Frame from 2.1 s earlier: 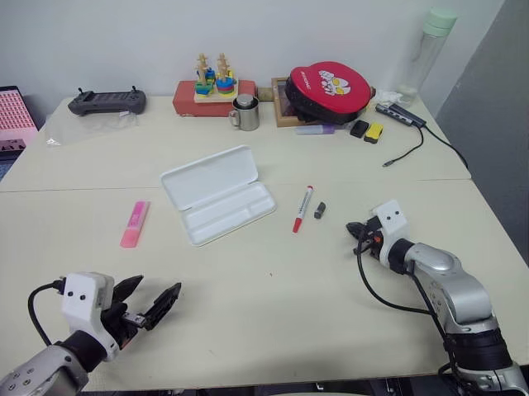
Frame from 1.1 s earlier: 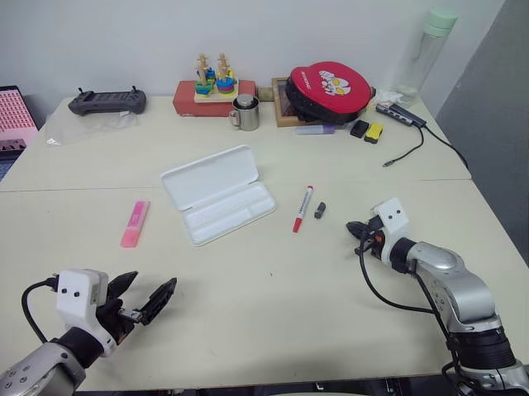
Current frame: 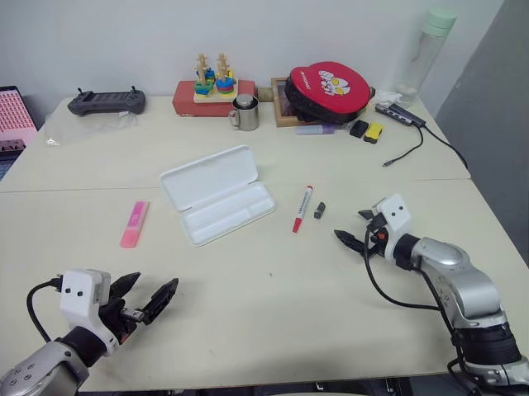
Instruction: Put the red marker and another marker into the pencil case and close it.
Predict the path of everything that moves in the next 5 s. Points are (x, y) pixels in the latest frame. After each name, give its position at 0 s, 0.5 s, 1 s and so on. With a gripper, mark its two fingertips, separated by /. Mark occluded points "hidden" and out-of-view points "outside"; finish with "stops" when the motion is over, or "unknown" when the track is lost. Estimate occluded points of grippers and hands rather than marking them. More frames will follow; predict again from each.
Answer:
white pencil case: (217, 195) (215, 195) (216, 195) (216, 195) (215, 195) (215, 195) (222, 207) (231, 222) (241, 236) (262, 241) (271, 249)
right gripper: (358, 212)/(334, 231) (344, 195)/(327, 222) (288, 194)/(282, 229) (247, 204)/(251, 242) (244, 199)/(244, 233) (255, 205)/(254, 234) (261, 224)/(262, 242) (270, 244)/(272, 256) (279, 264)/(281, 269) (295, 272)/(297, 279) (300, 276)/(304, 289)

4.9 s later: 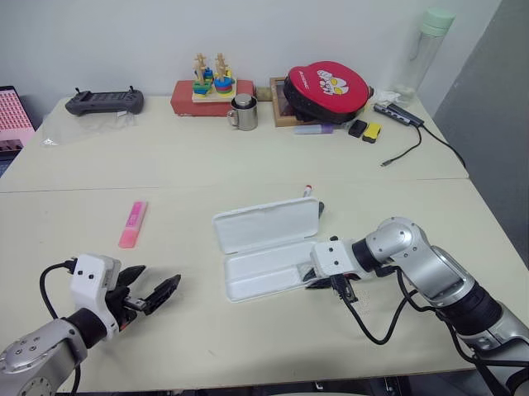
left gripper: (146, 266)/(181, 275) (146, 266)/(180, 276) (130, 262)/(165, 269) (130, 253)/(166, 264) (151, 236)/(184, 260) (173, 217)/(203, 249) (172, 216)/(203, 249) (176, 216)/(206, 249) stops
right gripper: (303, 280)/(305, 288) (290, 259)/(299, 293) (291, 232)/(296, 268) (296, 218)/(298, 254) (302, 181)/(299, 214) (298, 148)/(284, 169) (303, 157)/(293, 186) (284, 166)/(289, 196) (288, 174)/(295, 198) (291, 182)/(301, 200) (291, 188)/(300, 203)

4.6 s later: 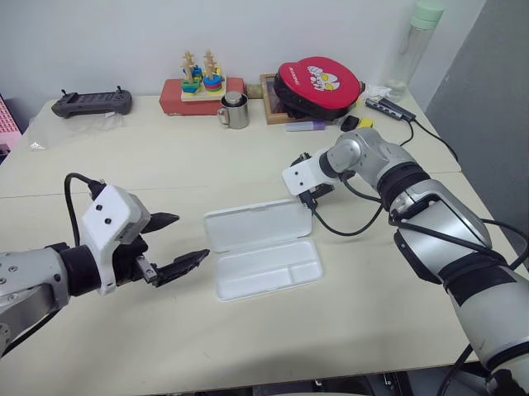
white pencil case: (264, 249) (261, 250) (259, 252) (257, 252) stops
red and white marker: hidden hidden hidden hidden hidden (284, 189) (287, 160) (302, 137) (300, 196) (257, 235) (239, 251)
left gripper: (180, 217)/(210, 250) (180, 217)/(210, 250) (180, 218)/(209, 251) (180, 217)/(210, 250) (183, 217)/(212, 250) (185, 218)/(214, 251) (186, 227)/(214, 261) (182, 249)/(205, 286) (182, 249)/(205, 286) (182, 248)/(205, 284) (182, 245)/(204, 280)
right gripper: (292, 183)/(302, 201) (291, 189)/(300, 204) (290, 195)/(298, 206) (290, 202)/(295, 210) (287, 196)/(292, 202) (287, 184)/(291, 190) (289, 155)/(292, 161) (299, 132)/(303, 142) (298, 191)/(301, 201) (261, 231)/(262, 242) (243, 246)/(243, 256)

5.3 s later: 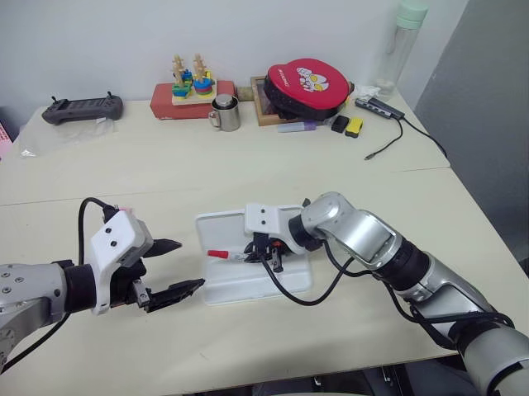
red and white marker: (241, 257) (245, 262) (245, 269) (242, 270) (247, 267) stops
pink highlighter: (117, 232) (117, 232) (117, 232) (113, 234) (119, 230) (120, 230) (120, 230) (117, 230) (113, 228) (129, 241) (196, 263)
left gripper: (183, 245)/(205, 280) (181, 243)/(204, 278) (185, 243)/(207, 278) (145, 241)/(177, 262) (51, 232)/(105, 229) (75, 227)/(123, 226) (93, 229)/(136, 230) (106, 231)/(129, 232) (105, 231)/(123, 231) (120, 241)/(137, 251) (193, 255)/(201, 274)
right gripper: (245, 252)/(245, 261) (247, 246)/(247, 265) (251, 229)/(249, 266) (266, 213)/(272, 258) (262, 200)/(273, 250) (263, 200)/(273, 250) (266, 202)/(275, 251) (267, 203)/(276, 252) (272, 204)/(281, 252) (291, 207)/(303, 255) (291, 209)/(304, 256)

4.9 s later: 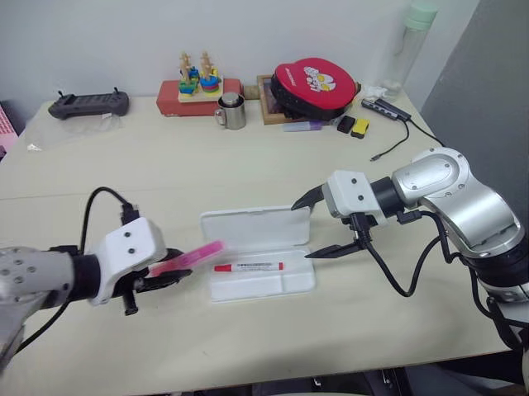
pink highlighter: (187, 260) (235, 275) (239, 281) (243, 287) (246, 292) stops
left gripper: (184, 252)/(192, 271) (232, 266)/(236, 285) (232, 259)/(237, 286) (232, 251)/(238, 287) (234, 246)/(241, 288) (241, 249)/(247, 291) (245, 251)/(250, 293) (238, 237)/(245, 280) (203, 194)/(217, 238) (175, 178)/(194, 220) (161, 180)/(183, 220)
right gripper: (291, 209)/(304, 257) (291, 208)/(304, 256) (292, 207)/(304, 255) (293, 206)/(304, 253) (293, 205)/(304, 252) (293, 205)/(304, 252) (294, 205)/(304, 252) (296, 201)/(306, 247) (307, 184)/(312, 227) (313, 173)/(312, 210) (313, 176)/(309, 210)

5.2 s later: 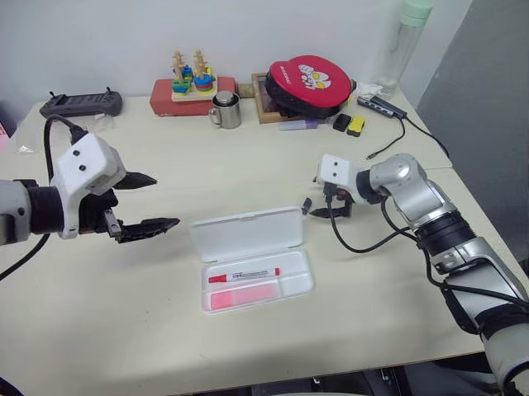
small dark grey eraser: (307, 206) (304, 205) (304, 204) (303, 202) (302, 200) (305, 214) (308, 228) (308, 248) (301, 270) (290, 283) (282, 280)
left gripper: (158, 181)/(180, 220) (164, 210)/(185, 245) (165, 209)/(185, 245) (165, 208)/(186, 244) (165, 208)/(186, 243) (166, 217)/(184, 254) (166, 226)/(182, 265) (169, 234)/(182, 276) (188, 230)/(196, 273) (194, 224)/(201, 266) (195, 224)/(203, 266)
right gripper: (313, 181)/(309, 213) (306, 185)/(302, 215) (304, 189)/(301, 211) (302, 193)/(299, 207) (300, 196)/(298, 203) (303, 209)/(303, 217) (307, 223)/(308, 232) (307, 243)/(310, 253) (299, 266)/(302, 275) (288, 278)/(291, 288) (283, 256)/(294, 295)

